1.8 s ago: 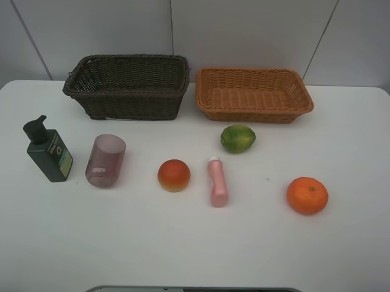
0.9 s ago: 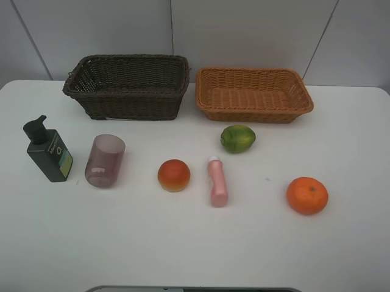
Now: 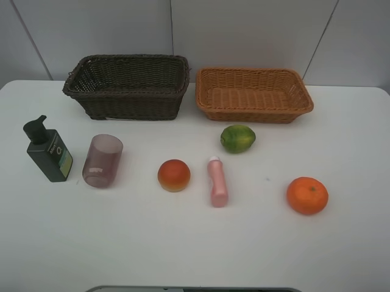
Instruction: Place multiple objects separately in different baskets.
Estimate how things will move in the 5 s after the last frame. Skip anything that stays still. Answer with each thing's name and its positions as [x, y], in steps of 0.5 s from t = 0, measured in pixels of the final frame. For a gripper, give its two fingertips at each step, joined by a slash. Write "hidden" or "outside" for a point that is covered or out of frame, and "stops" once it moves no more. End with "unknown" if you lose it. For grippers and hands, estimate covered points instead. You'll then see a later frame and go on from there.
black robot gripper: outside outside outside [345, 124]/[371, 119] [290, 148]/[340, 141] [284, 156]/[332, 148] [285, 152]/[334, 145] [305, 136]/[350, 130] [370, 113]/[389, 108] outside outside

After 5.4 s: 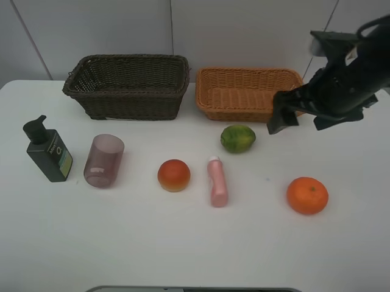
green lime: [238, 139] [238, 139] [238, 139] [238, 139] [238, 139] [236, 140] [245, 121] [255, 100] [260, 84] [242, 90] [235, 93]
black robot gripper: [270, 134]/[317, 130] [244, 132]/[289, 136] [220, 131]/[263, 141] [215, 129]/[256, 142] [213, 137]/[253, 149] [218, 140]/[252, 150] [228, 124]/[261, 128] [239, 107]/[271, 104] [245, 93]/[276, 86] [228, 96]/[258, 91] [227, 92]/[261, 87]

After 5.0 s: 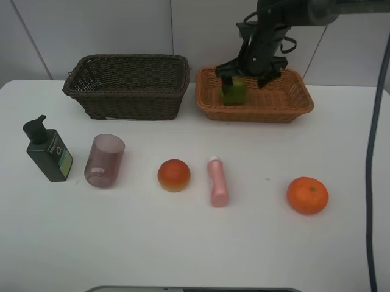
orange: [307, 195] [307, 195] [307, 195] [307, 195] [307, 195] [307, 195] [307, 195] [308, 195] [308, 194] [301, 179] [275, 127]
black robot gripper: [225, 92]/[260, 88] [243, 88]/[283, 81] [271, 122]/[315, 112] [289, 155]/[337, 143] [292, 176]/[340, 167] [286, 185]/[334, 184] [282, 194]/[330, 198] [284, 201]/[328, 204] [284, 200]/[328, 202] [278, 185]/[321, 185] [253, 134]/[294, 131]

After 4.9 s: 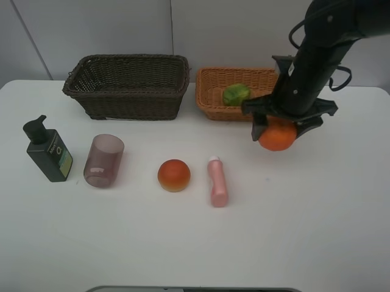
orange: [277, 133] [263, 95] [263, 76] [269, 83] [267, 92] [265, 95] [265, 95] [265, 95] hidden hidden hidden
black robot gripper: [255, 141]/[296, 137] [242, 103]/[281, 98] [244, 83]/[280, 77] [251, 89]/[284, 84] [252, 92]/[286, 89] [237, 104]/[273, 100] [220, 143]/[262, 135] [201, 174]/[245, 166] [197, 185]/[241, 182] [201, 191]/[239, 188] [209, 192]/[233, 189]

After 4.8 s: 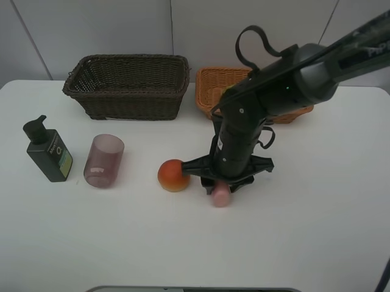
small pink bottle: [220, 182] [222, 175] [224, 169] [190, 101] [155, 47] [146, 64] [143, 84] [134, 95] [134, 95] hidden hidden
black robot gripper: [208, 194]/[232, 192] [211, 188]/[234, 184] [213, 182]/[235, 175] [182, 114]/[203, 107] [151, 60]/[171, 54] [140, 74]/[158, 69] [140, 79]/[164, 74] [148, 80]/[172, 73] [164, 123]/[172, 106] [171, 170]/[173, 152] [171, 179]/[174, 160]

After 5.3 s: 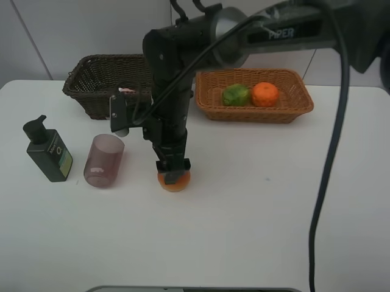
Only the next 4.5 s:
red-orange peach: [174, 175] [174, 175] [174, 176] [174, 176] [169, 159] [182, 111] [212, 71] [221, 73] [216, 85] [214, 85]
black robot gripper: [171, 184]/[175, 164] [174, 196]/[176, 171] [180, 196]/[172, 170] [180, 196]/[172, 170] [165, 176]/[173, 152] [168, 121]/[194, 105] [197, 74]/[226, 68] [207, 75]/[236, 72] [203, 81]/[235, 81] [207, 78]/[243, 78]

